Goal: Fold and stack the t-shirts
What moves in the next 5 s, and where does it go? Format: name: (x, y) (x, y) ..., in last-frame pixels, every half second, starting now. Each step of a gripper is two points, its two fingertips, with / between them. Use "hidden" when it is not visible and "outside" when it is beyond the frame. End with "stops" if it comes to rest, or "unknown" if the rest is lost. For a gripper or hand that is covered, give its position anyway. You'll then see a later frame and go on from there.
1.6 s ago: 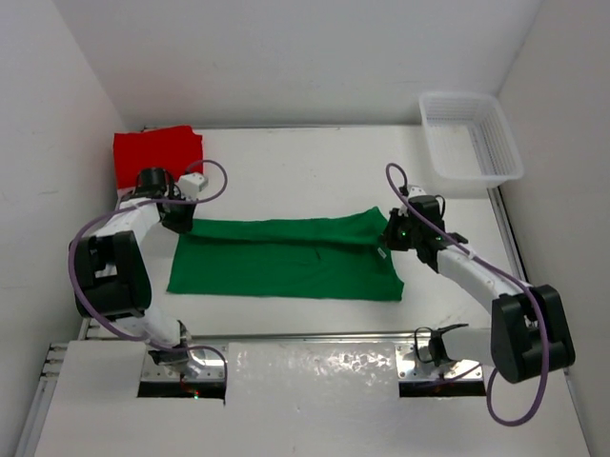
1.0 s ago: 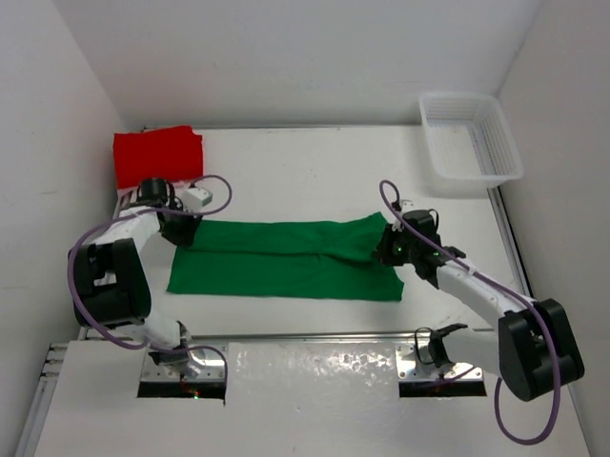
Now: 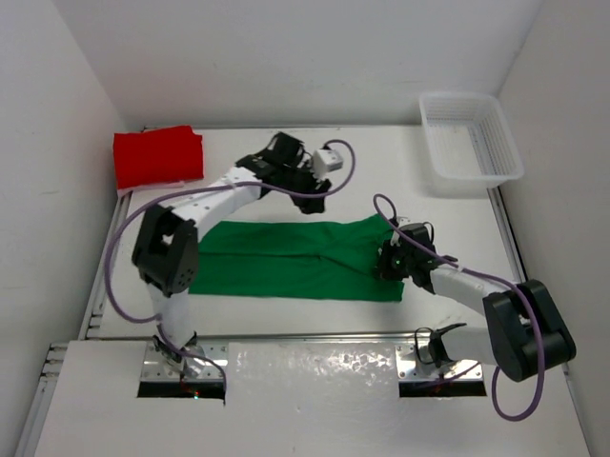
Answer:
robot's left gripper: (317, 199)/(322, 209) (342, 236)/(345, 242) (336, 236)/(340, 243) (337, 245)/(337, 245) (340, 235)/(340, 235) (325, 254)/(325, 254) (324, 237)/(324, 237) (319, 236)/(320, 237) (304, 208)/(325, 226) (181, 208)/(198, 213) (171, 227)/(188, 231)
robot's right gripper: (372, 271)/(372, 271) (371, 270)/(371, 270) (371, 269)/(371, 269) (371, 270)/(371, 270) (374, 270)/(374, 270) (371, 268)/(371, 268) (372, 239)/(372, 239) (373, 240)/(375, 240) (378, 221)/(396, 222) (386, 280)/(401, 285) (388, 287)/(389, 287)

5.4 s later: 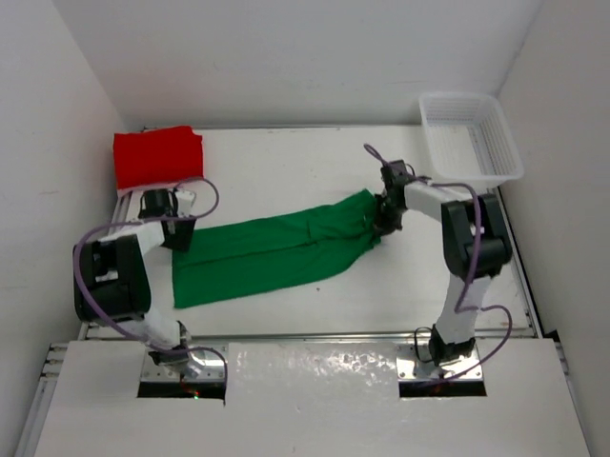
green t-shirt: (274, 250) (269, 234) (269, 231) (269, 231) (269, 231) (270, 231) (283, 233) (297, 237) (302, 238) (302, 238) (303, 225)
robot's left gripper: (166, 243)/(182, 248) (181, 270)/(197, 282) (177, 255)/(196, 269) (157, 242)/(185, 247) (151, 235)/(181, 239) (150, 233)/(180, 237) (193, 227)/(217, 240) (263, 237)/(273, 265) (255, 296)/(245, 312) (265, 321)/(257, 328) (268, 313)/(268, 313)
robot's right gripper: (375, 235)/(375, 235) (355, 160)/(364, 164) (366, 140)/(382, 147) (271, 298)/(286, 301) (243, 313)/(253, 320) (254, 319)/(254, 319) (320, 316)/(320, 316) (339, 316)/(348, 322) (339, 316)/(352, 317) (335, 320)/(343, 321) (335, 321)/(335, 321)

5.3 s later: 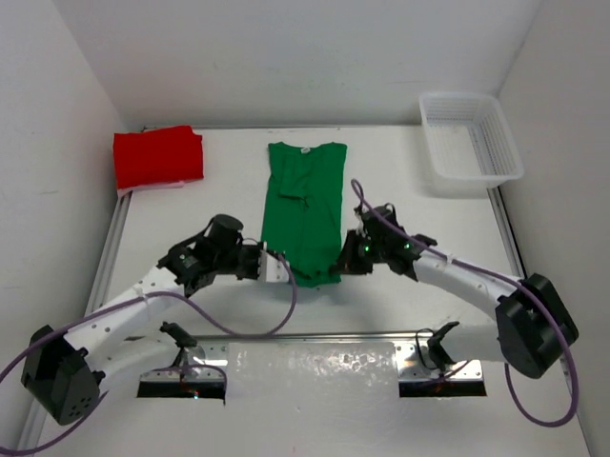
green t-shirt: (304, 215) (303, 208) (303, 204) (303, 204) (303, 204) (303, 204) (303, 204) (303, 205) (308, 235) (304, 243) (302, 240)
robot's left gripper: (273, 263)/(273, 263) (271, 208)/(271, 208) (272, 200)/(272, 200) (261, 179)/(271, 196) (256, 202)/(259, 218) (269, 247)/(264, 264) (270, 243)/(267, 256) (267, 252)/(267, 252) (262, 276)/(262, 276) (261, 263)/(261, 263) (263, 221)/(263, 221)
robot's right gripper: (330, 270)/(330, 270) (335, 221)/(335, 221) (335, 213)/(335, 213) (344, 196)/(351, 199) (330, 215)/(340, 216) (336, 261)/(348, 264) (328, 255)/(339, 260) (333, 257)/(333, 257) (338, 291)/(338, 291) (342, 279)/(342, 279) (343, 240)/(343, 240)

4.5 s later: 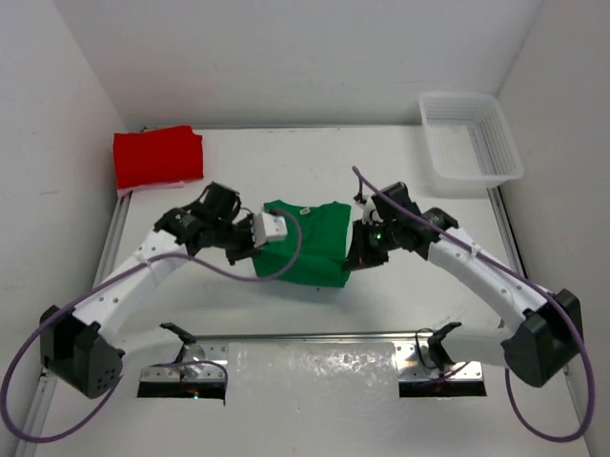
green t-shirt: (304, 244) (301, 239) (302, 230) (306, 220) (305, 219) (301, 217) (297, 216) (296, 215) (296, 216) (296, 216) (298, 209)
robot's left gripper: (259, 253)/(259, 253) (263, 219)/(263, 219) (270, 194)/(270, 194) (277, 177)/(280, 180) (268, 150)/(276, 155) (243, 179)/(254, 181) (236, 189)/(247, 188) (242, 181)/(255, 181) (250, 186)/(261, 187) (258, 186)/(258, 186) (263, 173)/(263, 173)
robot's right gripper: (344, 268)/(344, 268) (342, 238)/(342, 238) (343, 221)/(343, 221) (349, 206)/(352, 208) (366, 188)/(374, 192) (356, 201)/(357, 202) (339, 183)/(345, 185) (337, 180)/(346, 182) (321, 177)/(330, 178) (323, 186)/(323, 186) (330, 177)/(330, 177)

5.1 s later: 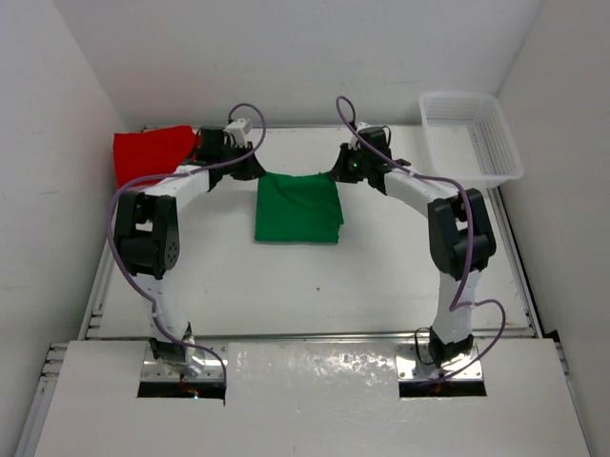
green t-shirt: (298, 208) (299, 208) (299, 208) (299, 208) (299, 208) (287, 203) (243, 181) (210, 154) (182, 143) (163, 143) (159, 146)
robot's left gripper: (265, 172)/(265, 172) (261, 175)/(261, 175) (245, 162)/(263, 164) (251, 203)/(271, 204) (275, 203)/(285, 202) (264, 203)/(265, 203) (224, 168)/(224, 168) (199, 125)/(199, 125) (157, 119)/(158, 119) (145, 137)/(145, 137) (119, 143)/(136, 142)
robot's right gripper: (330, 174)/(330, 174) (336, 182)/(336, 182) (340, 164)/(350, 168) (328, 203)/(344, 207) (322, 201)/(336, 207) (334, 208)/(349, 214) (350, 207)/(366, 212) (353, 211)/(370, 216) stops

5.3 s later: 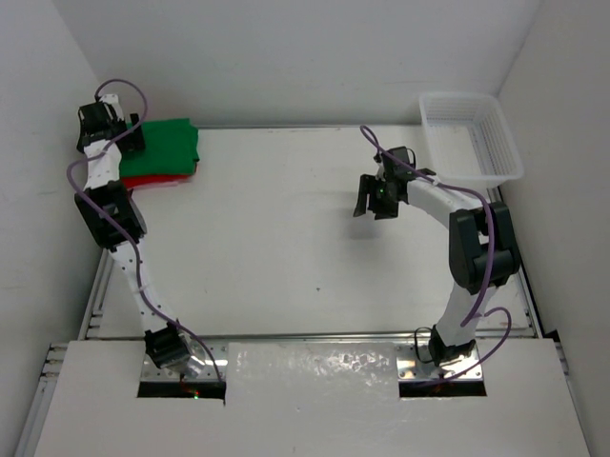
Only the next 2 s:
robot's left gripper: (106, 146)/(137, 143) (75, 126)/(109, 120) (82, 145)/(114, 140) (72, 145)/(105, 142) (74, 135)/(113, 135)
robot's right gripper: (355, 212)/(372, 217) (355, 214)/(373, 218) (355, 200)/(372, 205) (355, 202)/(373, 206) (368, 209)/(391, 212)

